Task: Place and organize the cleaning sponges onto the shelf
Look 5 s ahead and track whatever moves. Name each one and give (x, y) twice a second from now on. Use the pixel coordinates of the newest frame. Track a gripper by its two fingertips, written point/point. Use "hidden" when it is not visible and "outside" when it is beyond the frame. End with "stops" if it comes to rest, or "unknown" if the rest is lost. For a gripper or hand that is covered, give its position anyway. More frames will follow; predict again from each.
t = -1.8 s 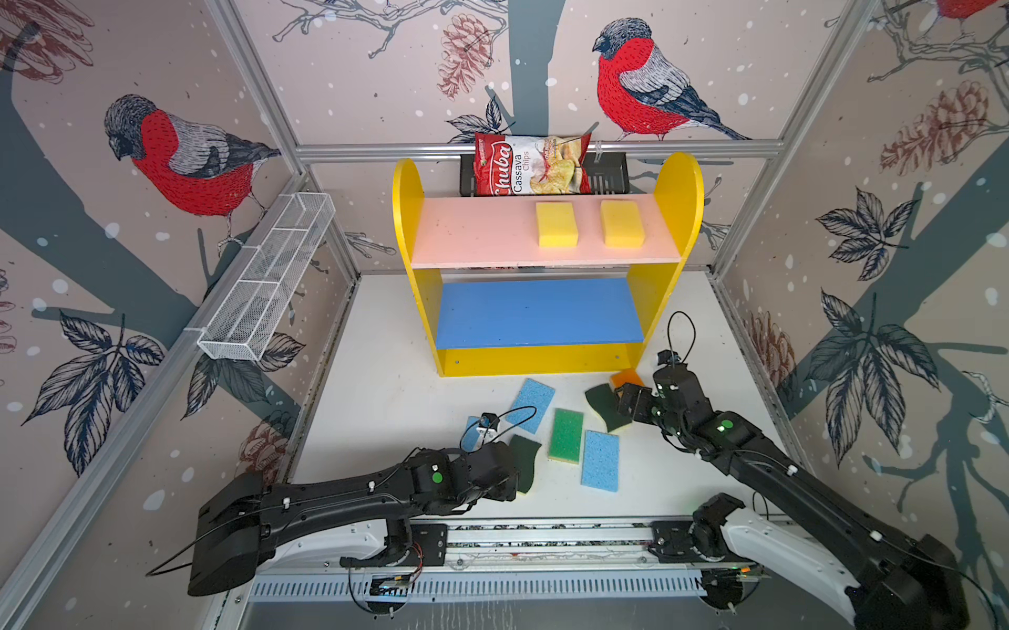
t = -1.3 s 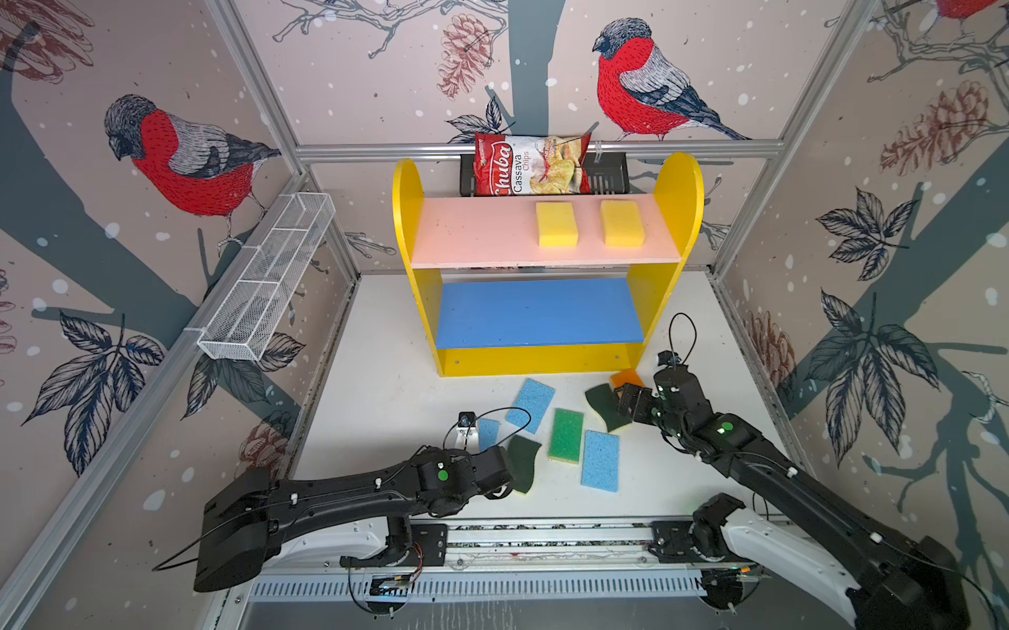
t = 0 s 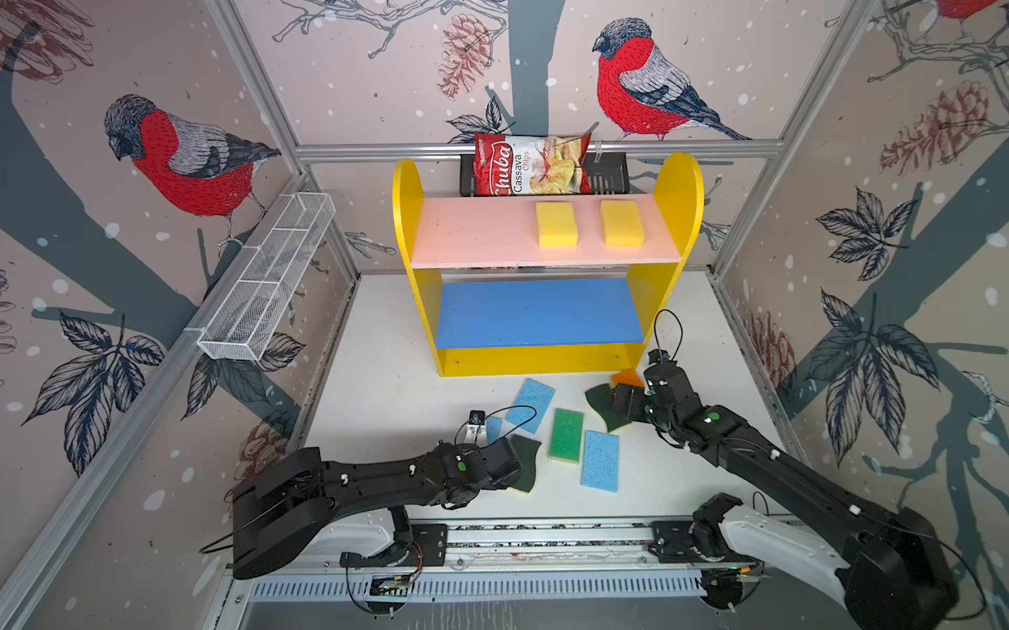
blue sponge: (486, 432) (488, 430) (488, 430) (489, 421) (496, 391) (507, 336) (521, 267) (512, 220) (492, 208) (486, 213) (486, 221)
robot's left gripper: (461, 462)/(500, 465) (467, 455)/(502, 458) (468, 456)/(496, 457) (469, 448)/(496, 448) (478, 417)/(506, 417) (485, 362)/(517, 367) (497, 280)/(538, 289) (472, 238)/(513, 242) (463, 227)/(499, 228) stops
robot's right gripper: (610, 393)/(647, 399) (611, 392)/(647, 398) (611, 389)/(647, 395) (610, 380)/(646, 385) (611, 376)/(647, 380) (614, 374)/(651, 377) (616, 374)/(653, 375) (615, 369)/(653, 369) stops

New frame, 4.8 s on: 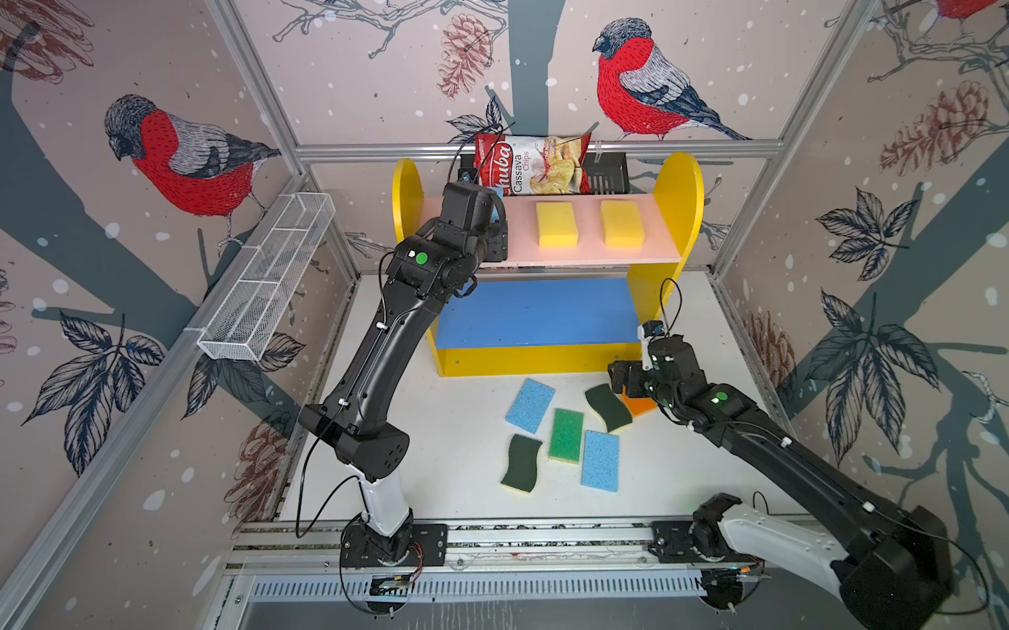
robot's left gripper: (463, 230)/(497, 231) (462, 233)/(498, 232) (456, 238)/(496, 235) (462, 239)/(502, 237) (465, 241)/(505, 239) (463, 243)/(502, 241) (452, 251)/(493, 250) (445, 299)/(483, 300) (449, 354)/(483, 357) (462, 391)/(493, 394) (480, 424)/(509, 428)
robot's right gripper: (609, 367)/(647, 366) (609, 367)/(647, 366) (609, 367)/(646, 366) (609, 367)/(646, 367) (608, 367)/(646, 367) (609, 368)/(646, 368) (609, 368)/(646, 367) (611, 363)/(649, 364) (614, 368)/(652, 371) (615, 379)/(652, 384) (616, 391)/(653, 398)

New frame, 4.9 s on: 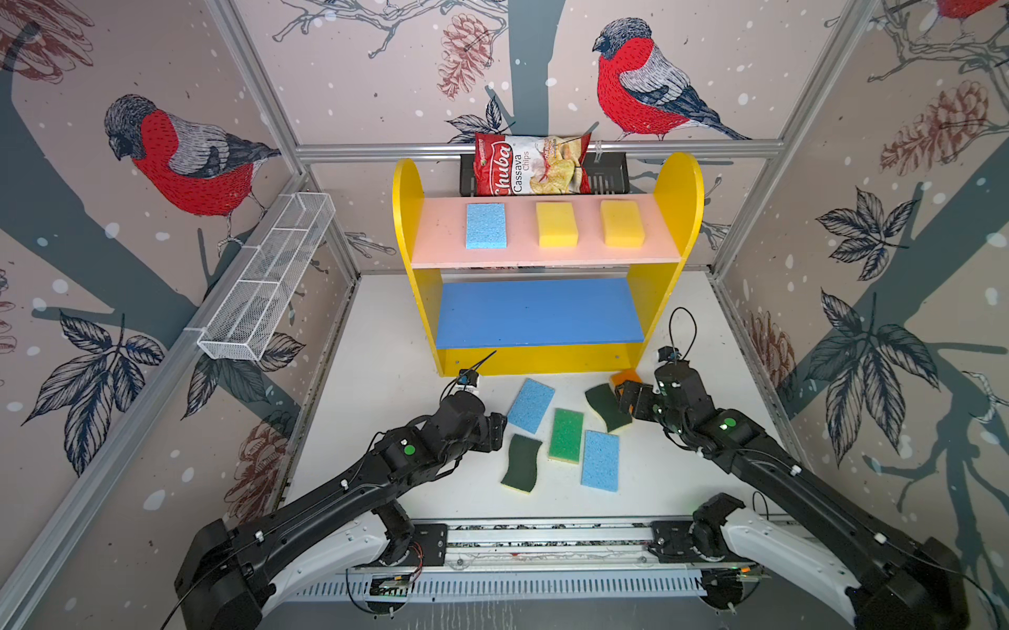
dark green wavy sponge: (520, 463) (520, 463) (520, 463) (520, 463) (520, 463) (520, 463) (520, 463) (520, 463) (522, 461) (518, 455) (505, 427)
robot's left gripper: (476, 417)/(505, 420) (494, 446)/(523, 453) (501, 462)/(532, 472) (505, 468)/(537, 482) (500, 468)/(533, 483) (497, 470)/(530, 485) (500, 470)/(532, 486) (502, 471)/(535, 488) (506, 469)/(538, 488) (509, 468)/(530, 478) (503, 450)/(525, 457)

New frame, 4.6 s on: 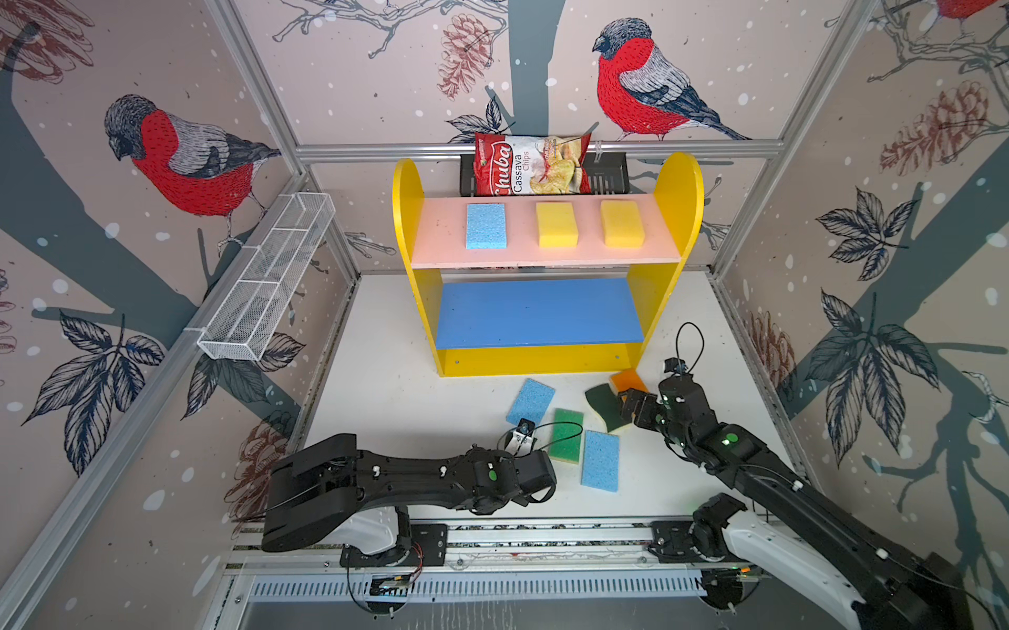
dark green wavy sponge: (517, 454) (502, 421) (487, 387) (479, 351) (476, 329) (478, 319) (480, 313) stops
robot's left gripper: (508, 467)/(529, 476) (501, 442)/(524, 449) (482, 397)/(505, 401) (473, 365)/(497, 369) (472, 343)/(495, 346) (471, 330)/(493, 333) (474, 321)/(496, 323) stops
robot's right gripper: (619, 395)/(655, 404) (619, 396)/(655, 405) (615, 391)/(651, 398) (604, 384)/(640, 389) (584, 383)/(619, 382) stops

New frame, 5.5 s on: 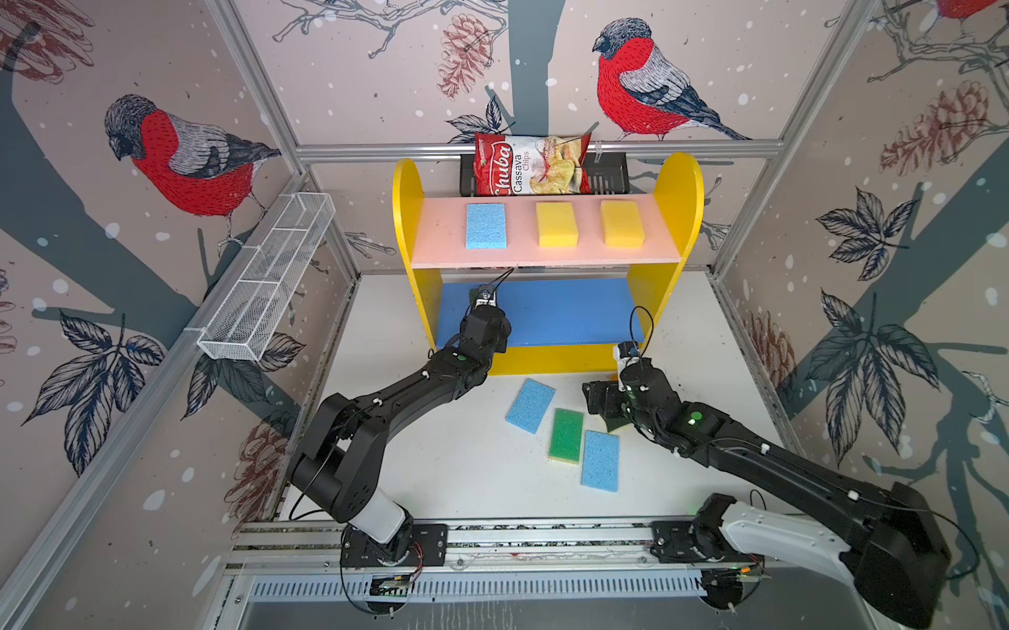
robot's left gripper: (478, 318)/(499, 320) (479, 317)/(501, 319) (479, 318)/(503, 320) (476, 317)/(504, 319) (475, 315)/(505, 317) (467, 313)/(499, 314) (460, 334)/(491, 337) (456, 351)/(488, 353) (458, 357)/(488, 359) (455, 361)/(486, 362) (457, 366)/(487, 367)
robot's right gripper: (583, 387)/(620, 384) (583, 387)/(620, 384) (583, 387)/(619, 384) (584, 386)/(621, 384) (587, 387)/(624, 384) (590, 386)/(627, 385) (601, 397)/(639, 400) (601, 408)/(638, 414) (595, 422)/(633, 427) (587, 427)/(627, 432) (601, 416)/(641, 422)

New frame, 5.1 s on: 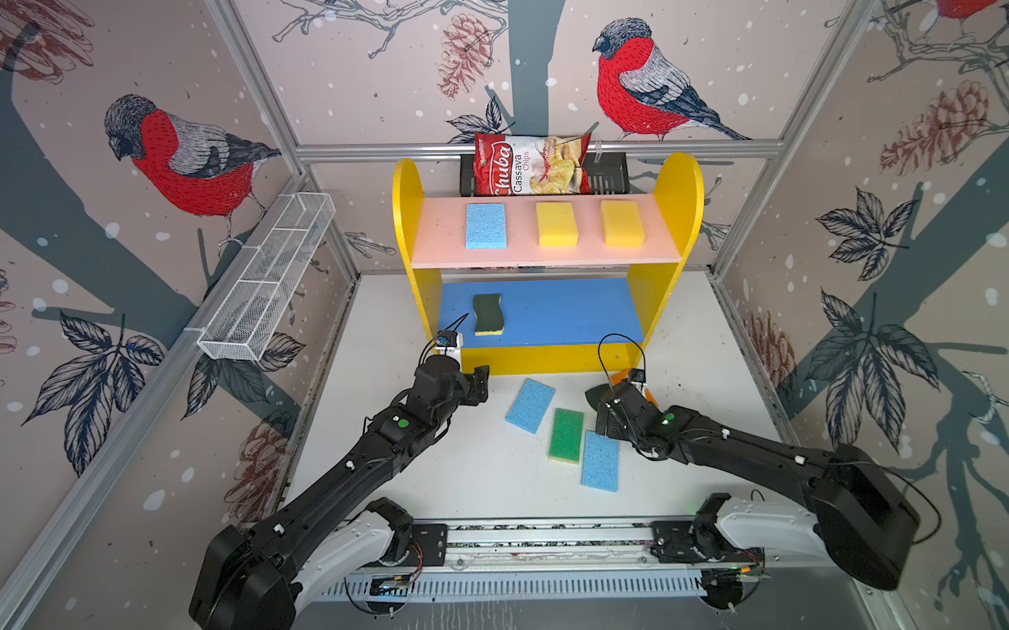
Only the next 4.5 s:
dark green wavy sponge: (609, 406) (606, 406) (597, 405) (590, 402) (591, 400) (591, 400) (591, 400) (591, 400) (588, 392) (584, 374)
robot's right gripper: (600, 415)/(640, 421) (594, 416)/(633, 419) (581, 418)/(619, 418) (576, 415)/(614, 416) (578, 413)/(614, 414) (577, 409)/(609, 409) (579, 414)/(608, 413) (579, 414)/(606, 413) (579, 408)/(605, 407) (573, 389)/(601, 388)

